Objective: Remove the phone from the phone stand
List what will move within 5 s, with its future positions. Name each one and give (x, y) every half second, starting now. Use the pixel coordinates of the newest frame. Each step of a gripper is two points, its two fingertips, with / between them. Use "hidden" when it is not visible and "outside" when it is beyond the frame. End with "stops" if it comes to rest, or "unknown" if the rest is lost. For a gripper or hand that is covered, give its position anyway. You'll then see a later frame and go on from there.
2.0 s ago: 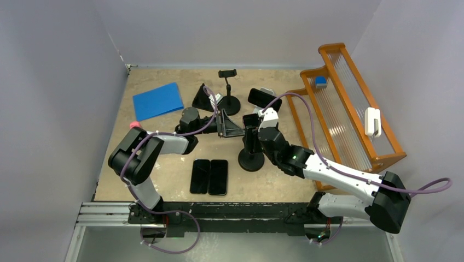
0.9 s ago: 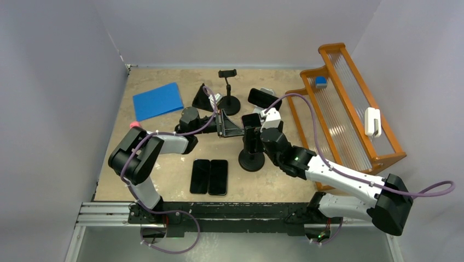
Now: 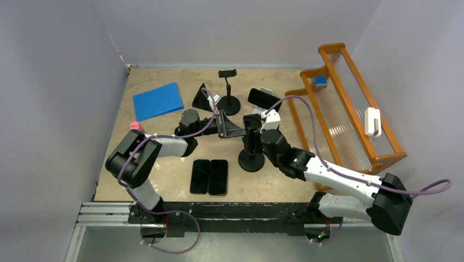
robot's left gripper: (245, 132)/(246, 132) (243, 132)/(243, 132) (242, 131)/(244, 130) (251, 126)/(254, 127) (254, 130)/(254, 129) (252, 135)/(252, 134) stops
robot's right gripper: (245, 137)/(261, 134) (249, 136)/(264, 134) (249, 136)/(263, 134) (248, 135)/(263, 133) (249, 135)/(264, 132) (247, 140)/(260, 138) (247, 141)/(257, 140) (248, 134)/(268, 131) (247, 131)/(269, 128) (250, 129)/(272, 126) (242, 124)/(264, 121)

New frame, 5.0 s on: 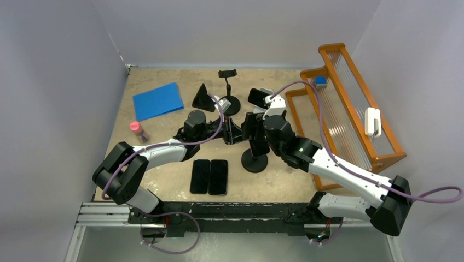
robot's left gripper: (249, 135)/(251, 136) (249, 135)/(250, 137) (245, 140)/(249, 145) (248, 141)/(251, 146) (253, 146)/(254, 147) (253, 147)/(253, 147) (253, 146)/(253, 147) (251, 144)/(253, 148) (246, 135)/(251, 141) (248, 135)/(250, 138) (250, 136)/(250, 137)

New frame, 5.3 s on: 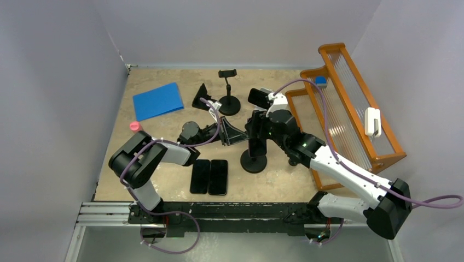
robot's right gripper: (247, 125)/(263, 123) (248, 125)/(260, 124) (253, 118)/(273, 117) (246, 141)/(266, 136) (250, 140)/(270, 135) (243, 143)/(262, 137) (244, 138)/(265, 134) (242, 134)/(260, 130) (243, 138)/(258, 135) (242, 144)/(255, 140) (243, 148)/(255, 143)

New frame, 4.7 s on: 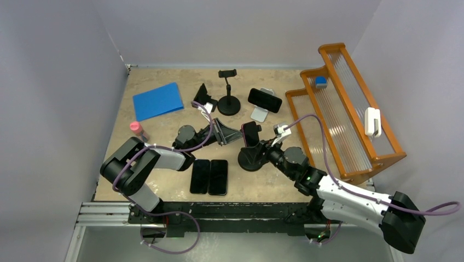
black phone with purple edge: (252, 138) (251, 137) (251, 131) (245, 125) (233, 122) (231, 122) (225, 123) (210, 134) (201, 141) (199, 143) (196, 141)
black round-base phone stand: (251, 150) (251, 150) (251, 150) (251, 150) (251, 150) (251, 150) (251, 150) (251, 150) (251, 150) (251, 149) (243, 141)
robot's left gripper: (244, 133)/(244, 133) (243, 133)/(246, 133) (231, 126)/(239, 126) (216, 117)/(225, 121) (226, 119)/(232, 121) (231, 122)/(231, 122) (224, 120)/(225, 120) (206, 129)/(207, 130) (199, 140)/(200, 141) (198, 140)/(199, 141) (196, 139)/(197, 140)
robot's right gripper: (242, 148)/(254, 143) (242, 147)/(253, 139) (244, 144)/(256, 135) (236, 134)/(251, 127) (223, 134)/(239, 127) (222, 133)/(239, 127) (229, 134)/(249, 124) (245, 153)/(260, 149) (243, 151)/(259, 148) (248, 142)/(255, 141) (244, 131)/(247, 131)

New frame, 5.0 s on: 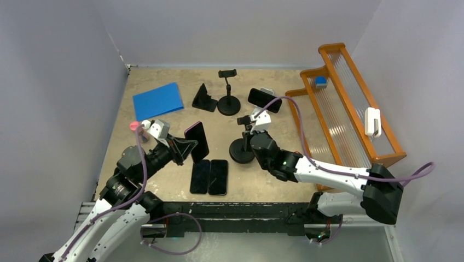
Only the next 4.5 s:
black phone with purple edge: (196, 141) (191, 140) (191, 141) (192, 141) (193, 142) (213, 157) (217, 164) (219, 163) (227, 157) (239, 166)
black round-base phone stand: (244, 141) (224, 122) (218, 116) stops
robot's left gripper: (196, 139)/(197, 140) (190, 138)/(191, 139) (190, 138)/(191, 139) (190, 138)/(191, 139) (193, 140)/(194, 140) (213, 155)/(214, 156) (216, 161)/(216, 162) (218, 159)/(218, 160) (208, 138)/(215, 149) (186, 132)/(201, 137)
robot's right gripper: (244, 132)/(247, 131) (221, 111)/(224, 110) (211, 107)/(214, 106) (203, 110)/(219, 104) (216, 104)/(238, 97) (233, 151)/(241, 132) (226, 161)/(229, 145) (224, 162)/(223, 160) (232, 154)/(232, 153) (242, 164)/(242, 164)

